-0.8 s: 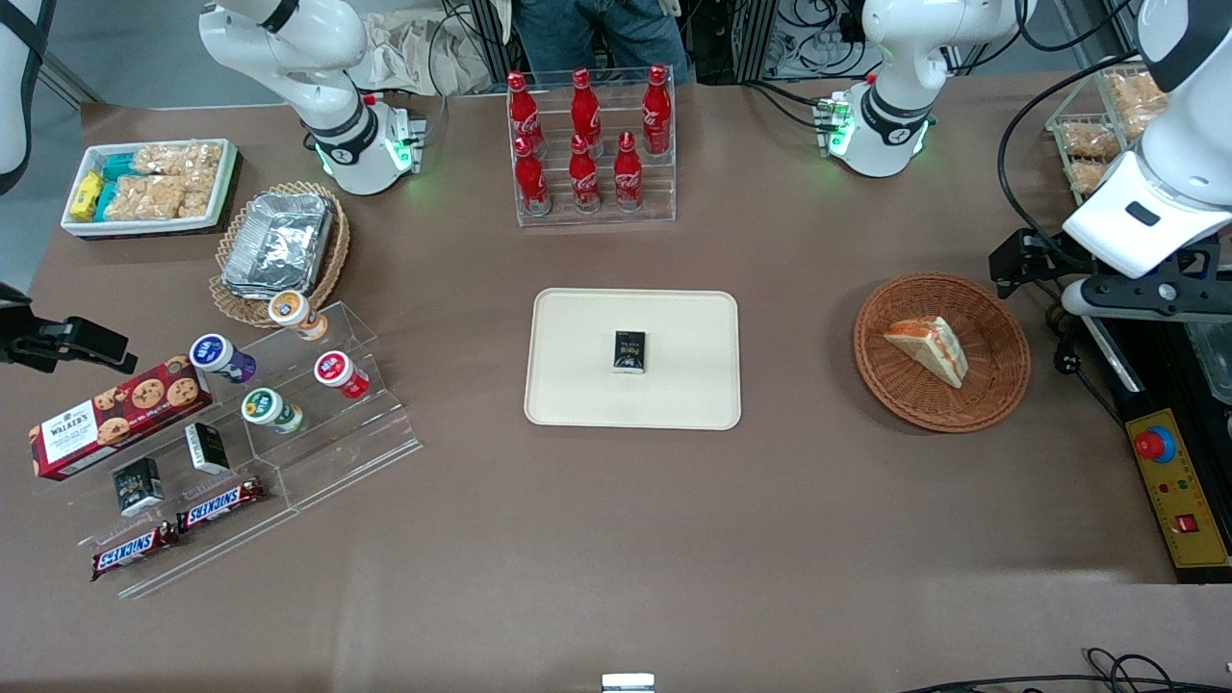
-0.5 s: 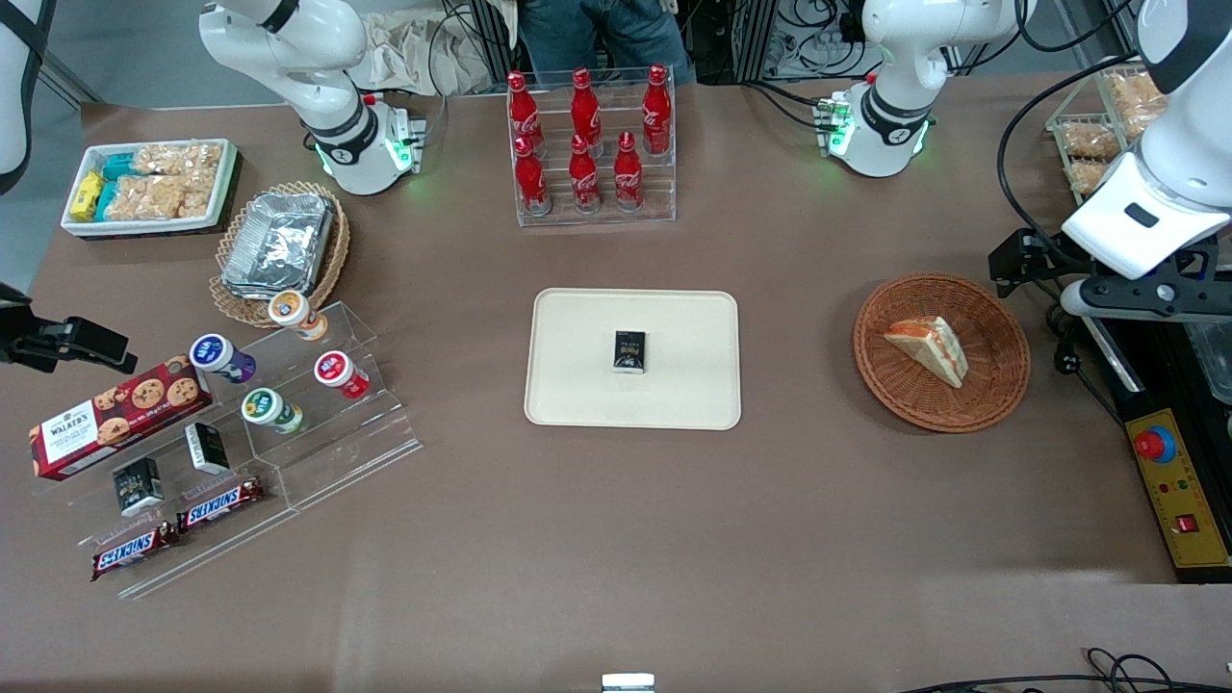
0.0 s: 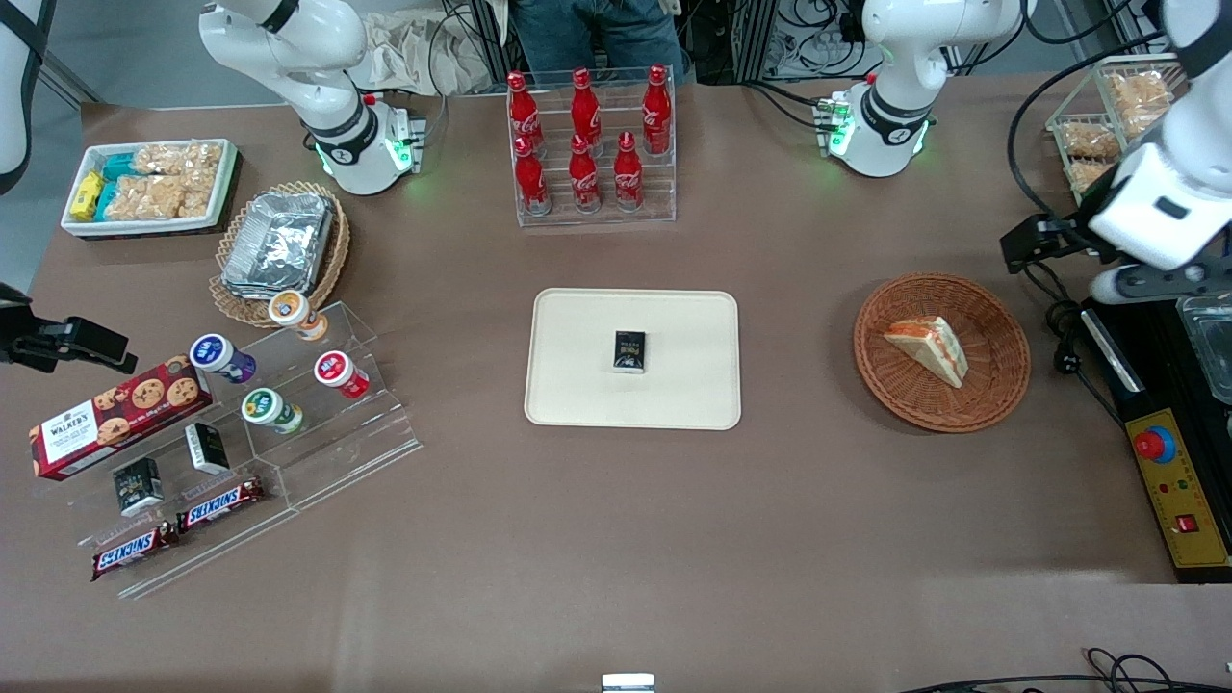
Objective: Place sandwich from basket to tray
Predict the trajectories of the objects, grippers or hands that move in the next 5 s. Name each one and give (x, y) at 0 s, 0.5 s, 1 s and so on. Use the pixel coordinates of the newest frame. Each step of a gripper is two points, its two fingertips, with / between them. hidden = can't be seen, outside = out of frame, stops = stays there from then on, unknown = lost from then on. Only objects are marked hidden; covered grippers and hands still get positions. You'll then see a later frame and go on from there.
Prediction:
triangular sandwich: (930, 348) (930, 348) (930, 348) (930, 348) (930, 348) (930, 348) (930, 348) (930, 348) (930, 348) (932, 350) (950, 325)
gripper: (1012, 266)/(1094, 257) (1048, 222)/(1111, 187) (992, 282)/(1032, 236) (944, 325)/(977, 283) (917, 344)/(946, 305) (923, 343)/(951, 302) (948, 305)/(982, 259) (925, 344)/(958, 302) (924, 350)/(955, 311) (920, 352)/(939, 326) (956, 334)/(969, 317)

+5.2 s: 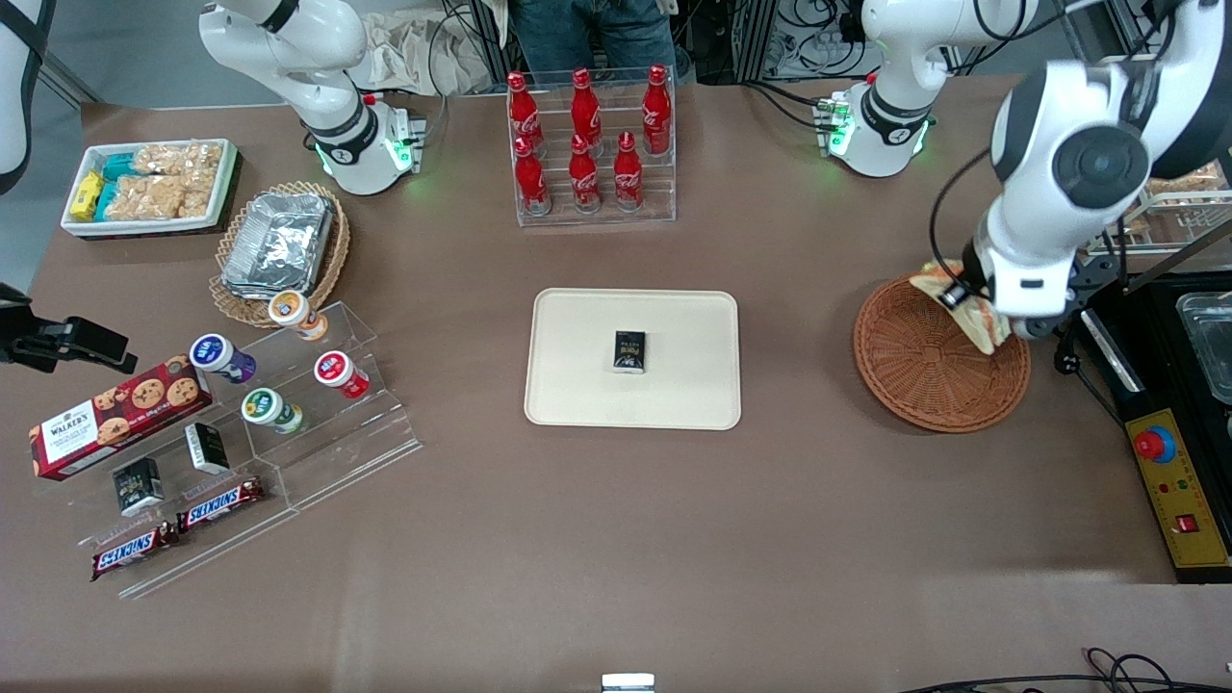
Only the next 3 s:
triangular sandwich: (964, 304) (849, 293) (750, 314) (717, 332) stops
gripper: (958, 296)/(971, 284) (845, 261)/(861, 257) (728, 287)/(742, 287) (706, 314)/(719, 315) (700, 322)/(729, 322) (704, 306)/(764, 298) (766, 273)/(835, 264)

